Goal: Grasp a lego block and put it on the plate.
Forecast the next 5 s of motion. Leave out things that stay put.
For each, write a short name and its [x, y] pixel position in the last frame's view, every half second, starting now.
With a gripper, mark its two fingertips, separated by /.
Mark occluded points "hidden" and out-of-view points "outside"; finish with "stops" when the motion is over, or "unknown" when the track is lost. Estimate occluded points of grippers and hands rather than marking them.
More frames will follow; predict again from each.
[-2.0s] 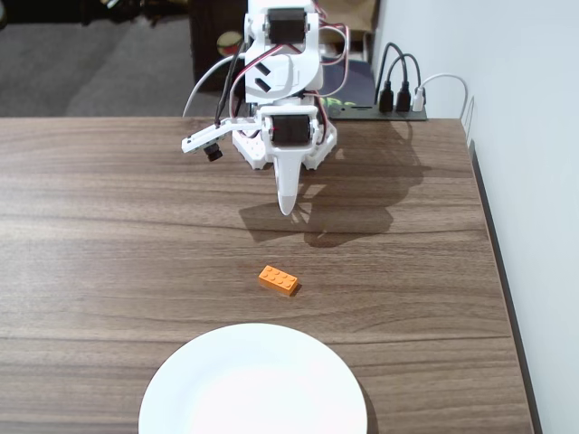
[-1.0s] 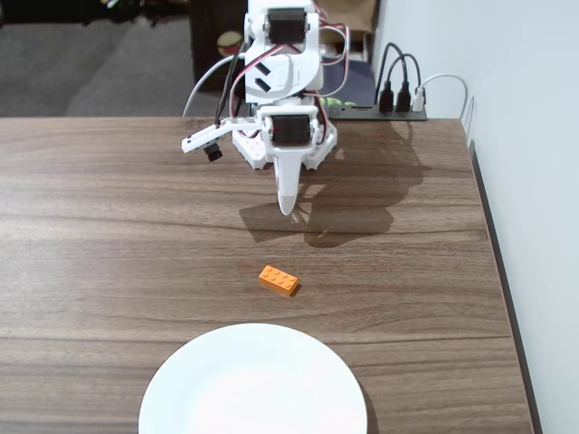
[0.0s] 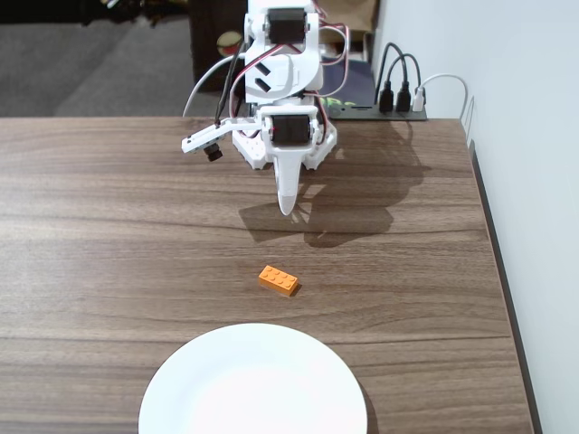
gripper: [287, 214]/[287, 214] [287, 214]/[287, 214] [287, 214]/[287, 214] [275, 208]/[275, 208] [258, 213]/[258, 213] [244, 236]/[243, 237] [258, 255]/[255, 257] [279, 266]/[268, 275] [286, 269]/[269, 282] [273, 272]/[253, 284] [279, 280]/[259, 292]

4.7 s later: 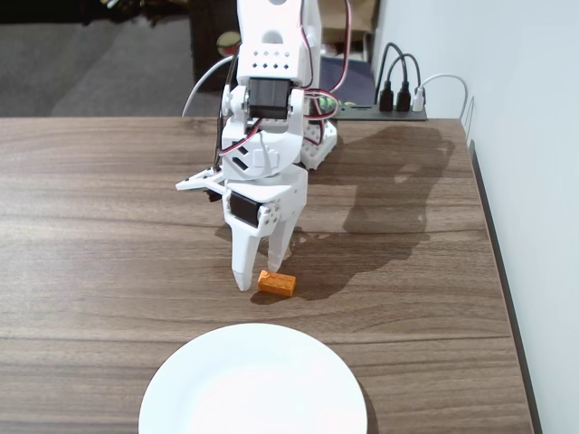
orange lego block: [277, 283] [277, 284] [277, 283] [267, 280] [238, 282] [204, 308] [216, 355] [239, 378] [242, 378] [238, 388] [237, 391]
gripper: [271, 277]/[251, 288] [282, 280]/[265, 291] [281, 279]/[273, 284] [274, 275]/[266, 279] [242, 275]/[234, 277] [196, 305]/[191, 303] [220, 358]/[217, 358] [241, 378]/[239, 380] [245, 372]/[243, 375] [246, 371]/[240, 378] [249, 318]/[242, 323]

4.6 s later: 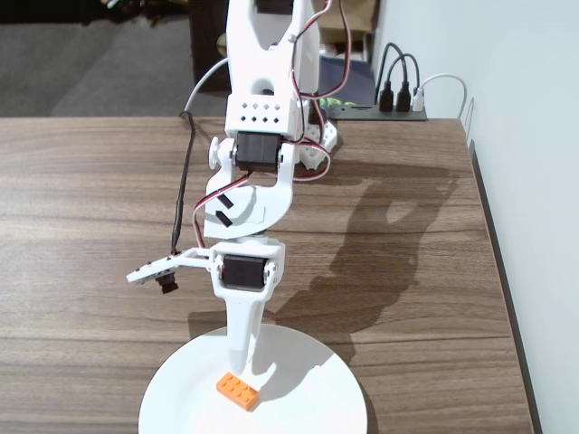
gripper: [246, 369]/[240, 377] [251, 306]/[246, 309] [270, 269]/[270, 269] [291, 245]/[291, 245] [290, 233]/[290, 233] [291, 220]/[291, 220] [291, 214]/[291, 214] stops

